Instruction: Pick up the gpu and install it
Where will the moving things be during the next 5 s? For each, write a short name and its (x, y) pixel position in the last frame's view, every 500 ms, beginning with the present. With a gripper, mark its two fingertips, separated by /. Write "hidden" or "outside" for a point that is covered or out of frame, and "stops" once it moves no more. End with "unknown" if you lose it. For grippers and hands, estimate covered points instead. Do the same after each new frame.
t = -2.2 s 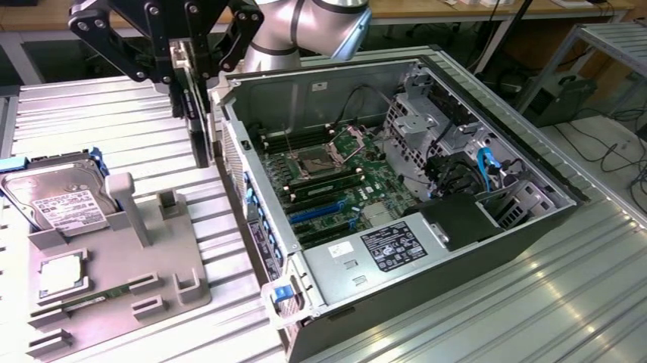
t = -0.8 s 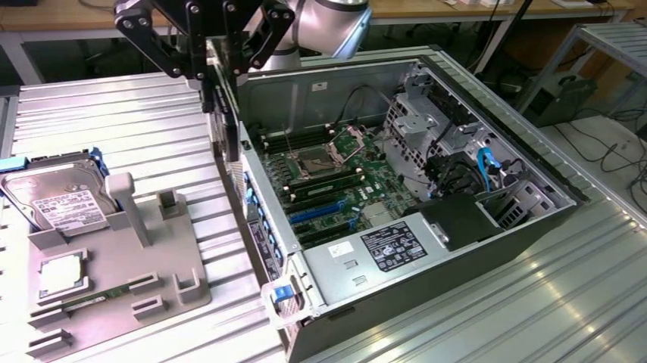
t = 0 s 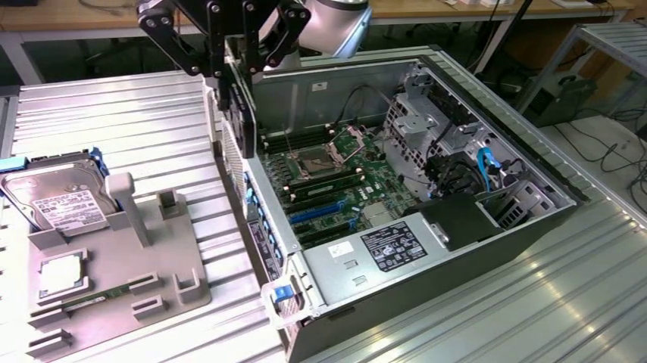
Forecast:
graphics card with fan: (241, 105) (247, 104) (254, 103) (262, 102) (269, 101) (276, 100) (283, 99) (290, 98) (296, 97) (302, 96) (308, 95)
gripper: (244, 102)/(227, 105) (251, 101)/(234, 104) (258, 100)/(241, 103) (265, 99)/(249, 102) (272, 98)/(256, 101) (279, 97)/(263, 100) (286, 97)/(270, 99) (291, 96)/(275, 98) (296, 95)/(281, 97) (302, 94)/(286, 97) (307, 94)/(292, 96)

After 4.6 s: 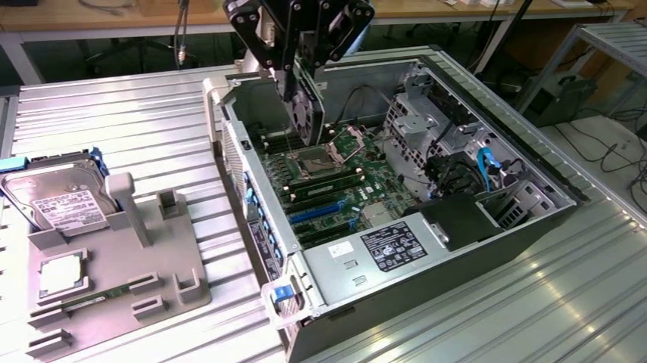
graphics card with fan: (303, 96) (309, 95) (315, 94) (321, 94) (328, 93) (334, 92) (342, 91) (351, 90) (357, 88) (363, 87) (370, 87)
gripper: (303, 94)/(287, 96) (308, 93)/(293, 96) (314, 92)/(299, 95) (319, 92)/(304, 94) (324, 91)/(310, 93) (330, 90)/(316, 92) (342, 88)/(328, 90) (350, 87)/(336, 89) (355, 87)/(341, 89) (362, 86)/(349, 88) (369, 85)/(356, 87)

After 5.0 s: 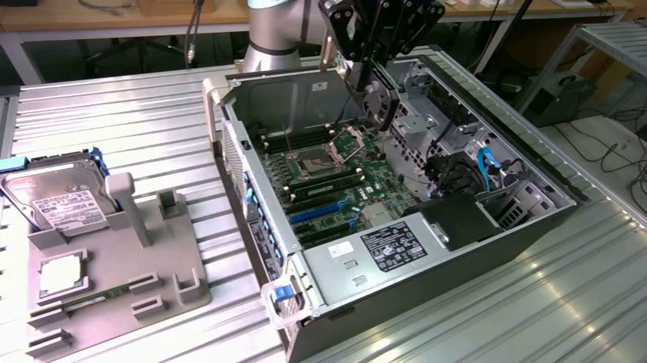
graphics card with fan: (370, 87) (379, 85) (389, 84) (396, 83) stops
gripper: (369, 85)/(356, 87) (379, 83)/(367, 85) (390, 82)/(378, 84) (400, 81)/(388, 83) stops

